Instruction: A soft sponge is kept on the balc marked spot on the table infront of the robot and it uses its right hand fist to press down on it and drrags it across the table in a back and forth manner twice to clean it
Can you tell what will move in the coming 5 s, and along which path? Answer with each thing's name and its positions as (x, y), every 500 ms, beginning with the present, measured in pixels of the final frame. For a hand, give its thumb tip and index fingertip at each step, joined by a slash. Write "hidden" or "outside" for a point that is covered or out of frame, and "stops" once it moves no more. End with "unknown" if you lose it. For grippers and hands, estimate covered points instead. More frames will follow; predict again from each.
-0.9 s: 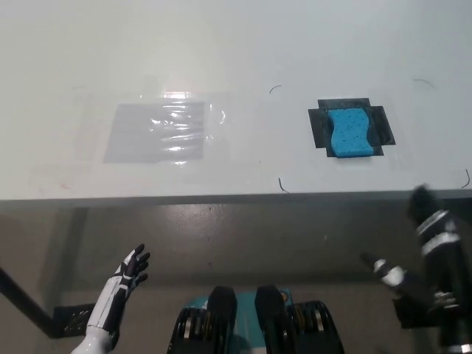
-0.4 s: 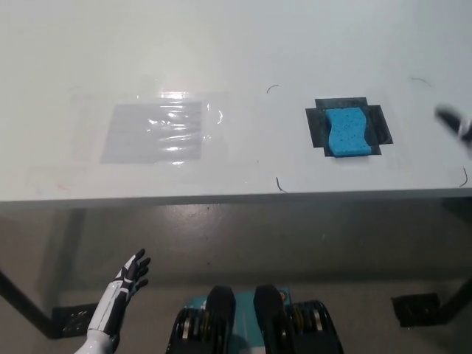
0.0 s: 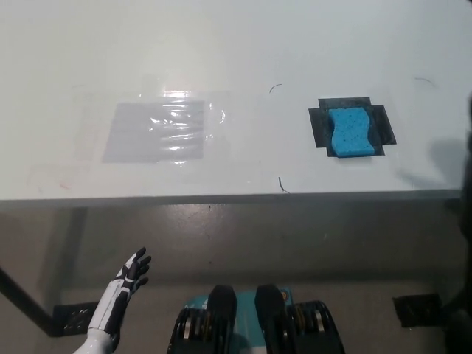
blue sponge: (351, 133) (351, 133) (353, 133) (354, 135) (285, 145) (221, 163) (292, 149) (438, 148) hidden (389, 141) (343, 142)
left robot hand: (136, 259)/(145, 249) (137, 261)/(145, 251) (140, 261)/(148, 249) (142, 261)/(150, 249) (142, 260)/(150, 247) (142, 261)/(150, 248) (142, 262)/(150, 249) (142, 266)/(149, 252) stops
right robot hand: outside (327, 0)/(376, 0) (326, 78)/(353, 76) (327, 114)/(347, 114) (249, 122)/(283, 122) (182, 145)/(219, 137) (255, 129)/(291, 124) (406, 124)/(440, 121) outside (368, 122)/(399, 122) (323, 125)/(350, 121)

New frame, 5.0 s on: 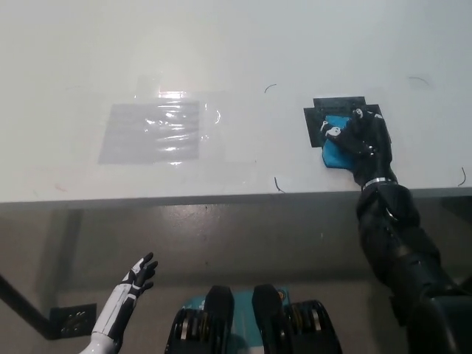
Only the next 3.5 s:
right robot hand: (323, 125)/(350, 121) (325, 131)/(340, 122) (356, 118)/(399, 62) (381, 149)/(429, 105) (337, 264)/(376, 197) (320, 299)/(359, 231) (324, 296)/(363, 228) (323, 296)/(363, 228)

